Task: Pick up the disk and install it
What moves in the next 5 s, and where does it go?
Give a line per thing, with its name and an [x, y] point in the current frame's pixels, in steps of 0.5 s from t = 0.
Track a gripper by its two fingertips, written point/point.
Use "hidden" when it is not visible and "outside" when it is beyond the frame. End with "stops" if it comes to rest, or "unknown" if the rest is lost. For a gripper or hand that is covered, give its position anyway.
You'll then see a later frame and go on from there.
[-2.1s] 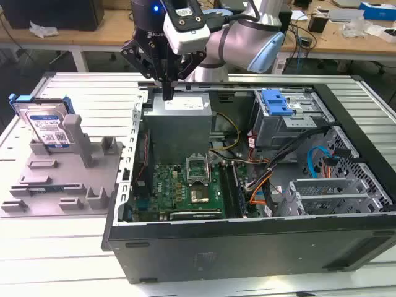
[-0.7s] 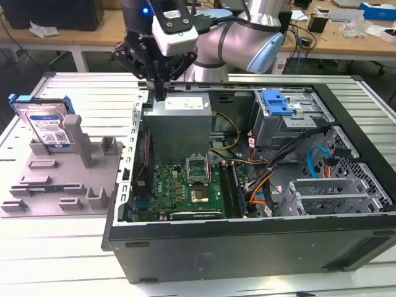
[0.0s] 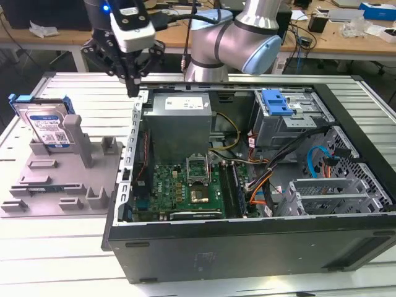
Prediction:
gripper: [137, 96]/[137, 96] [127, 93]/[126, 93] [117, 90]/[117, 90] [107, 89]/[106, 89] [92, 89]/[92, 89] [81, 88]/[80, 88] [70, 87]/[70, 87] [61, 86]/[60, 86] [56, 85]/[55, 85] [52, 83]/[52, 83] [52, 83]/[51, 83]

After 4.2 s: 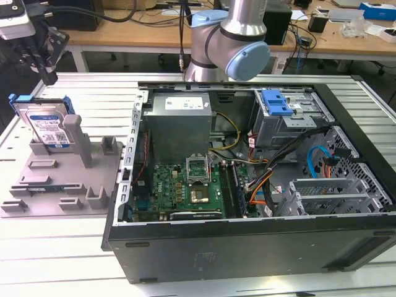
gripper: [53, 83]/[52, 83] [52, 83]/[51, 83] [52, 83]/[51, 82] [52, 82]/[51, 82] [51, 83]/[50, 83] [48, 83]/[48, 83] [51, 83]/[44, 84] [57, 81]/[36, 85] stops

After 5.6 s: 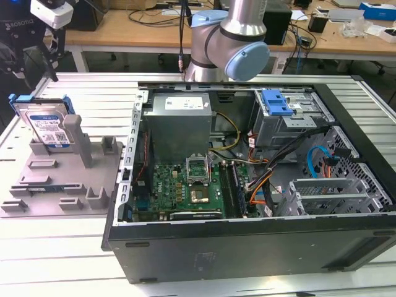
gripper: [55, 81]/[34, 88] [54, 81]/[34, 88] [54, 81]/[35, 89] [53, 81]/[35, 90] [52, 81]/[36, 90] [52, 81]/[37, 91] [51, 81]/[38, 91] [50, 81]/[39, 92] [49, 81]/[40, 92] stops

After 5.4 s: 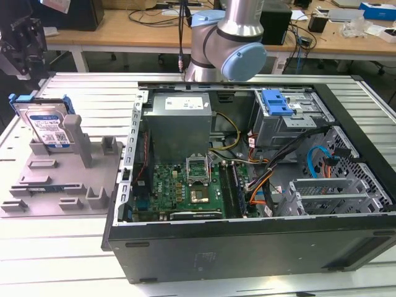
gripper: [45, 80]/[36, 90] [41, 81]/[33, 91] [36, 83]/[28, 93] [32, 84]/[25, 95] [30, 86]/[23, 97] [32, 89]/[25, 99] [32, 91]/[25, 101] [31, 93]/[24, 104] [31, 94]/[25, 105] stops

